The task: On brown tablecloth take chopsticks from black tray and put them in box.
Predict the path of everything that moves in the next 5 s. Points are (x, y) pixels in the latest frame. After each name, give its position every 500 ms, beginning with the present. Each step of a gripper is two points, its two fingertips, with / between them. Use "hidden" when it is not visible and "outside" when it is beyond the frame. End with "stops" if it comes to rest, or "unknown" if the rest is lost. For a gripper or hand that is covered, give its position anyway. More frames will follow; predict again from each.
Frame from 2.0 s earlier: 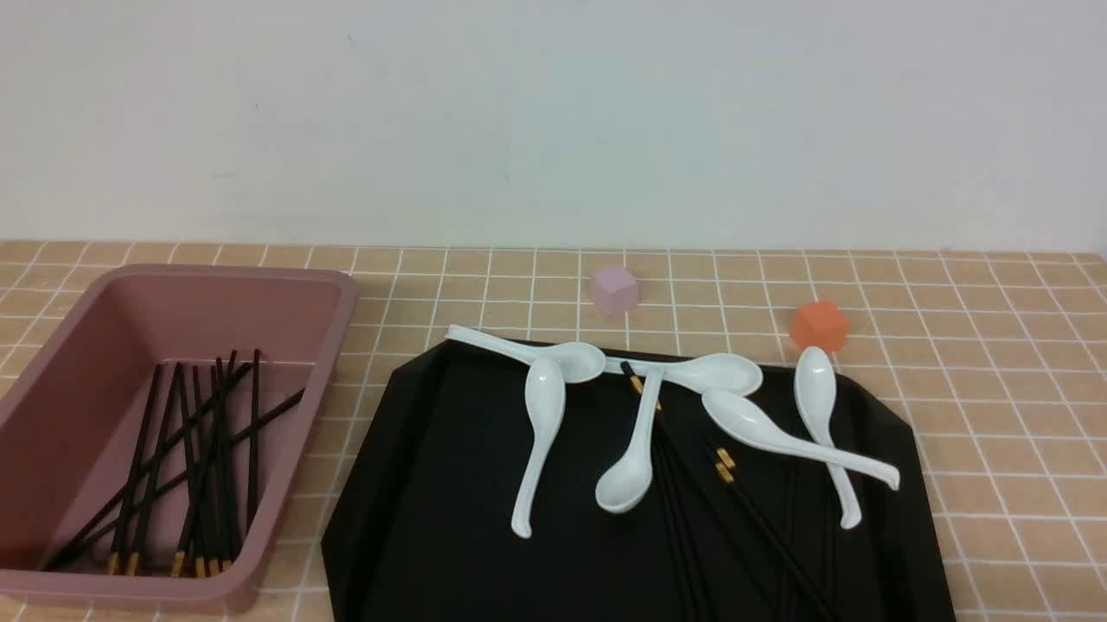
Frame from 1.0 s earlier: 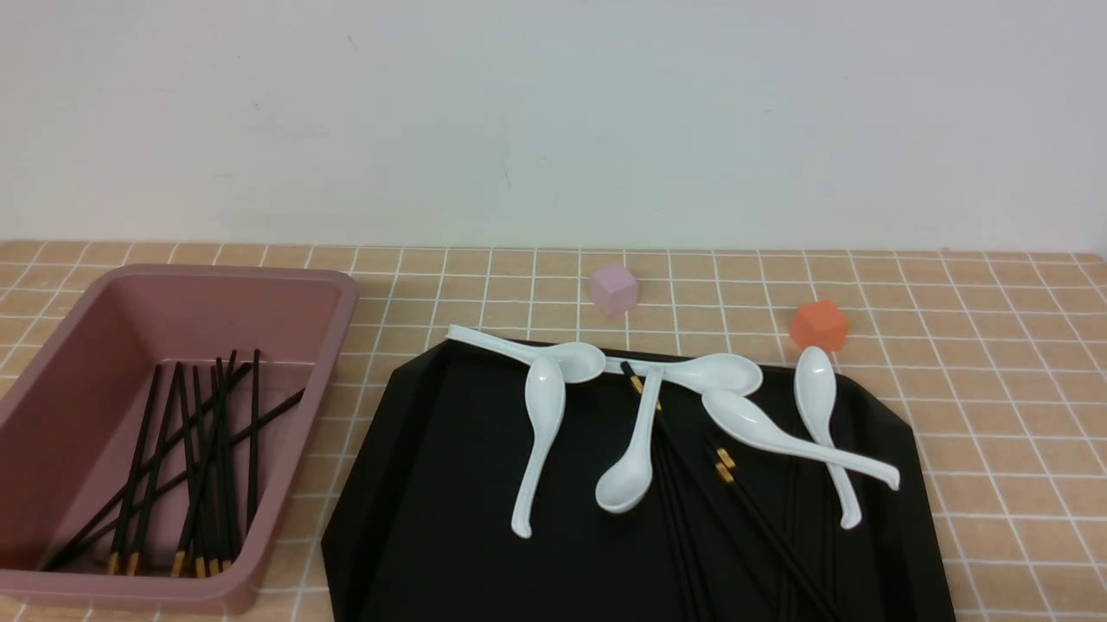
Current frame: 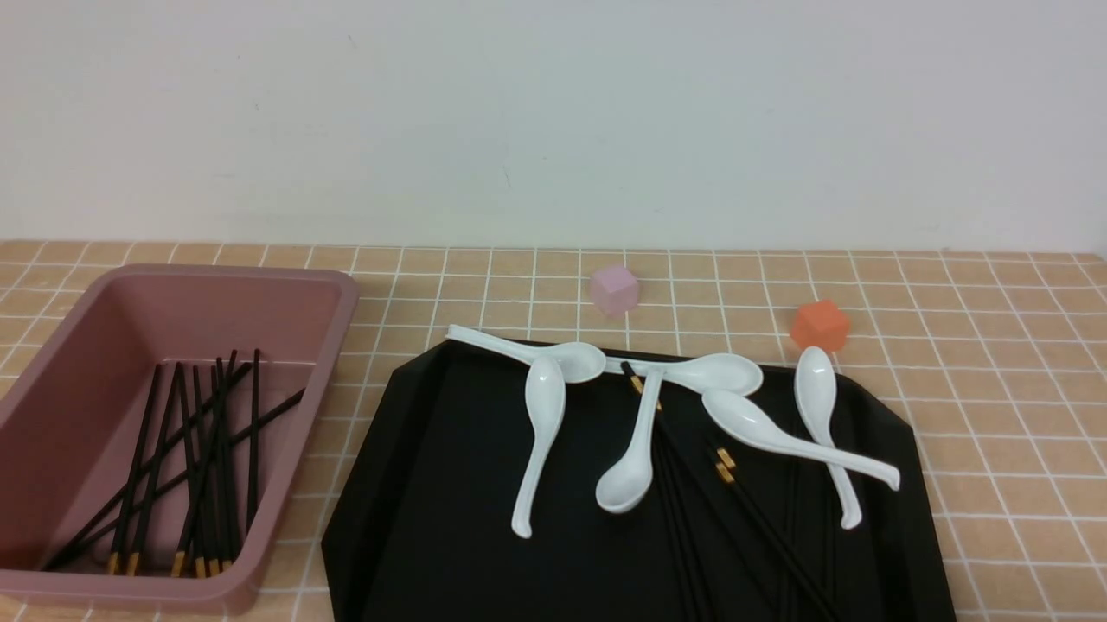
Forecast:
pair of black chopsticks: (681, 529) (681, 529) (681, 529) (681, 529) (681, 529) (681, 529) hidden hidden hidden hidden (585, 403)
white soup spoon: (631, 451) (631, 451) (631, 451) (631, 451) (631, 451) (631, 451) (631, 451) (631, 451) (619, 452) (594, 451) (613, 452)
robot's right gripper: outside outside outside/(801, 620) (669, 584)/(716, 575) outside outside outside outside outside outside (636, 517)/(666, 513)

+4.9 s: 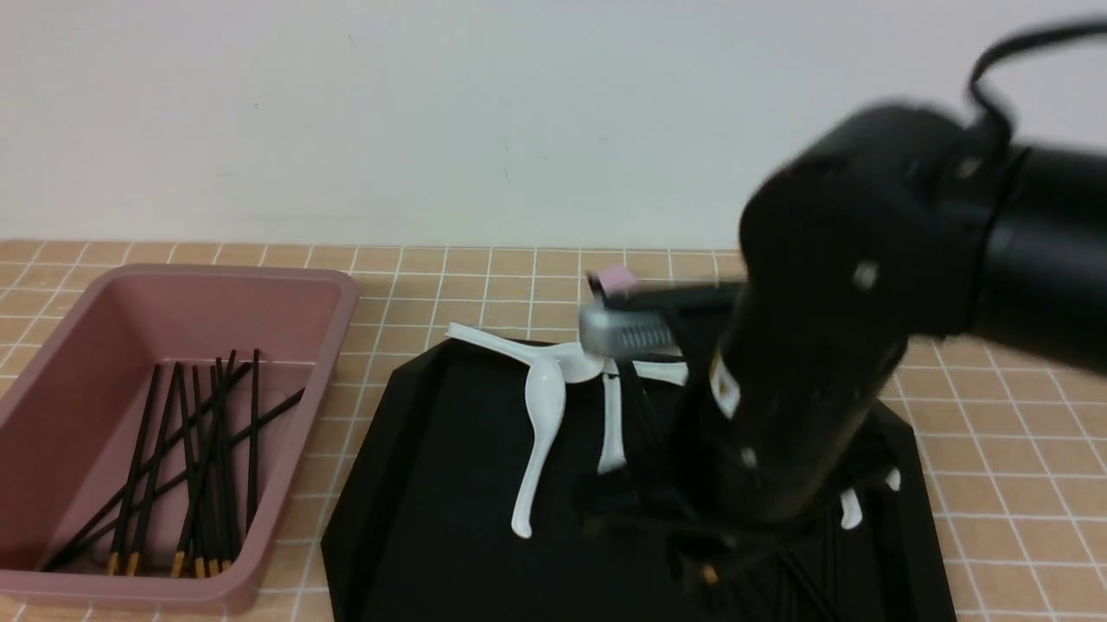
pair of black chopsticks: (652, 428) (318, 302) (242, 421) (211, 468) stops
robot's right gripper: (682, 578)/(712, 573) (315, 425)/(342, 425) (166, 485)/(193, 483) (172, 471)/(221, 460) (640, 117)/(640, 117) outside outside outside outside outside outside

